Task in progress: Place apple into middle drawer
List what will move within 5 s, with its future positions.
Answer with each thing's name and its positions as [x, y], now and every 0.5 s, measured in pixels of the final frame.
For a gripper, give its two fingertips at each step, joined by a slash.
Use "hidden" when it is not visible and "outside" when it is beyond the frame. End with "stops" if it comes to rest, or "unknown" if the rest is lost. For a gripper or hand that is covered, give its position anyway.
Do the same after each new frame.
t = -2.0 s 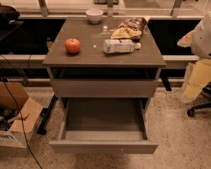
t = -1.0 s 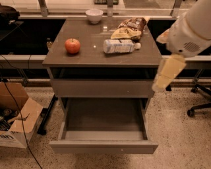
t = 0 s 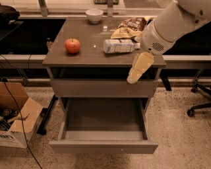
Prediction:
robot gripper: [131, 81]/[135, 39] [120, 76]/[126, 37] [110, 71]/[117, 35] [101, 66]/[109, 33] [95, 62]/[101, 33] [92, 62]/[99, 33] [84, 63]/[91, 34] [75, 60]/[82, 32] [70, 58]/[76, 31] [66, 56]/[72, 32] [65, 51]/[69, 37]

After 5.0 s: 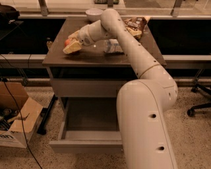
red apple: [73, 46] [73, 44] [77, 44] [82, 45] [90, 57] [95, 79] [98, 96] [100, 101] [102, 105] [105, 111] [109, 117]
robot gripper: [65, 51]/[69, 37] [66, 49]/[69, 36] [69, 49]/[73, 36] [75, 51]/[78, 36] [82, 65]/[85, 48] [87, 87]/[90, 69] [91, 104]/[94, 87] [92, 107]/[96, 91] [94, 111]/[98, 96] [98, 117]/[102, 103] [102, 121]/[106, 108]

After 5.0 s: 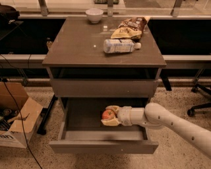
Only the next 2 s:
red apple: [109, 117] [110, 118] [108, 119] [107, 121] [107, 122]
robot gripper: [102, 121]/[106, 108] [103, 122]/[107, 110] [102, 123]/[106, 111] [101, 125]/[105, 113] [102, 126]/[106, 115]

